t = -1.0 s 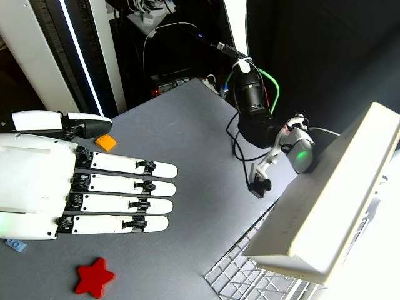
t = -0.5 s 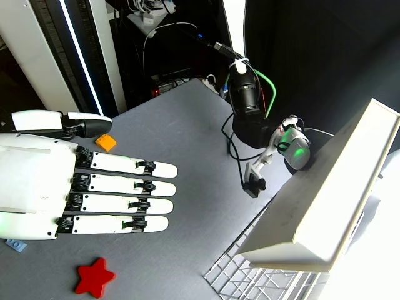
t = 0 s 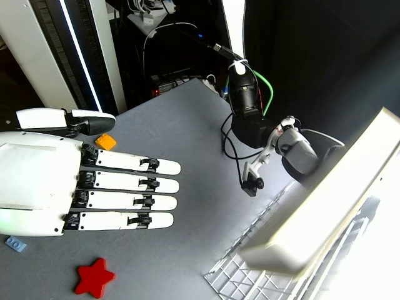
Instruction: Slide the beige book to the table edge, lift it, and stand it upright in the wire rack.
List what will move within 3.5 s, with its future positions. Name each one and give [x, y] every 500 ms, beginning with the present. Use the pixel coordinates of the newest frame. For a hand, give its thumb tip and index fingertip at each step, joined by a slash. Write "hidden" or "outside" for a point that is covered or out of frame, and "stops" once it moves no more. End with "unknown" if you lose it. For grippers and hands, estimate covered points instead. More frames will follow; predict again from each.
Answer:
beige book: [324, 202] [309, 214] [295, 225] [289, 229] stops
left robot hand: [116, 122]/[181, 168] [116, 122]/[182, 167] [117, 122]/[183, 166] [117, 122]/[183, 166] [116, 119]/[172, 169] [116, 124]/[159, 169] [116, 135]/[148, 168] [116, 146]/[137, 167]
right robot hand: [309, 176]/[372, 195] [301, 170]/[373, 199] [293, 163]/[375, 202] [290, 147]/[366, 193] [272, 128]/[299, 164] [253, 116]/[259, 142] [236, 106]/[246, 126] [220, 97]/[233, 110]

